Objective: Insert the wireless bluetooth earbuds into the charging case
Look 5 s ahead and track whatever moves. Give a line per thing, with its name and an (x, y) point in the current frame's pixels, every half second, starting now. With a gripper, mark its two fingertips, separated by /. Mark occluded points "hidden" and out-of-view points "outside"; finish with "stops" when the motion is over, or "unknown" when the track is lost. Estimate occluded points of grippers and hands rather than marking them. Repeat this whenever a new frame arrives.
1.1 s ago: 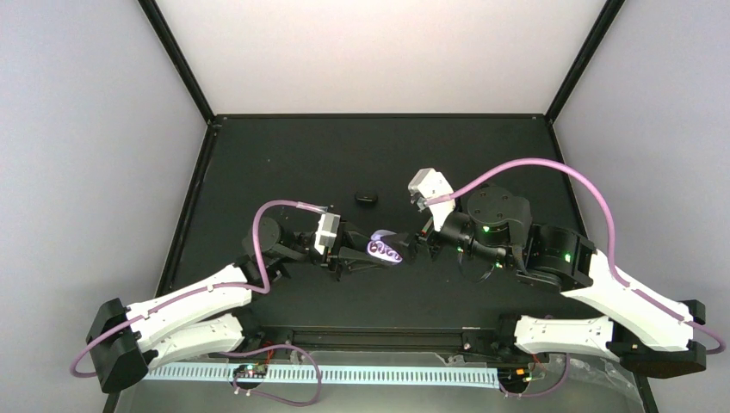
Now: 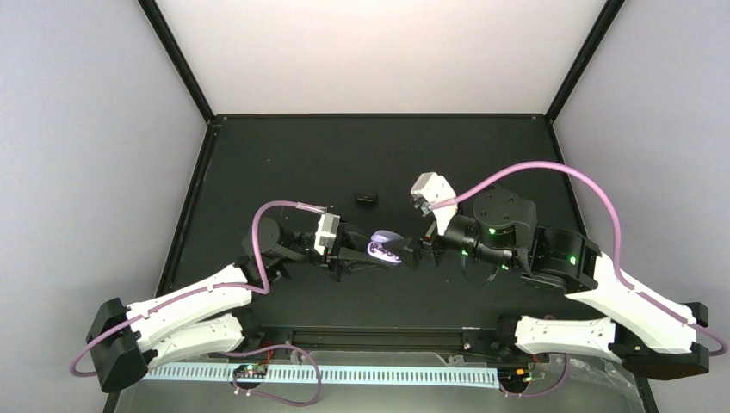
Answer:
right gripper: (382, 245)/(384, 242) (383, 248)/(385, 245) (374, 250)/(377, 246) (382, 245)/(385, 242) (387, 242)/(389, 239) (385, 243)/(388, 239) (384, 244)/(386, 239) (383, 243)/(385, 239) (381, 245)/(384, 241) (388, 240)/(392, 232) (402, 226)/(408, 211)

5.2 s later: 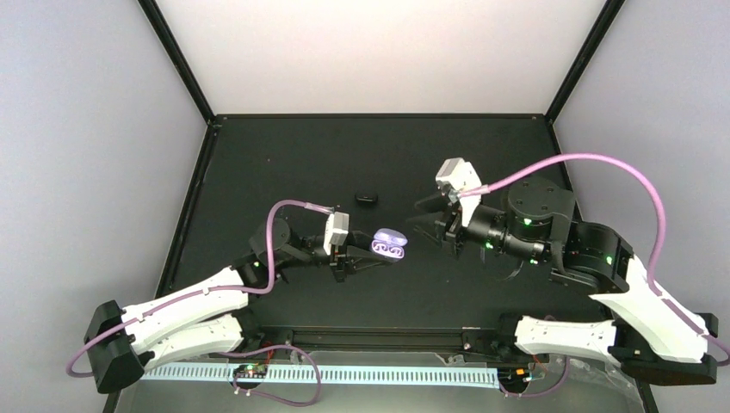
lavender charging case: (389, 244) (381, 238) (373, 232) (365, 225) hidden hidden (357, 234) stops
left gripper: (394, 261)/(389, 244) (387, 253)/(381, 237) (380, 243)/(374, 229) (373, 233)/(366, 221) (374, 238)/(369, 226) (370, 238)/(367, 227) (358, 235)/(360, 226) (341, 222)/(344, 208) (322, 202)/(323, 182) (299, 203)/(298, 176) (292, 232)/(292, 203)
right gripper: (406, 221)/(414, 204) (412, 225)/(417, 210) (419, 234)/(420, 221) (426, 243)/(422, 233) (432, 241)/(425, 227) (435, 239)/(429, 222) (435, 238)/(429, 220) (442, 233)/(436, 212) (453, 224)/(448, 199) (449, 195)/(448, 168) (462, 226)/(464, 205)

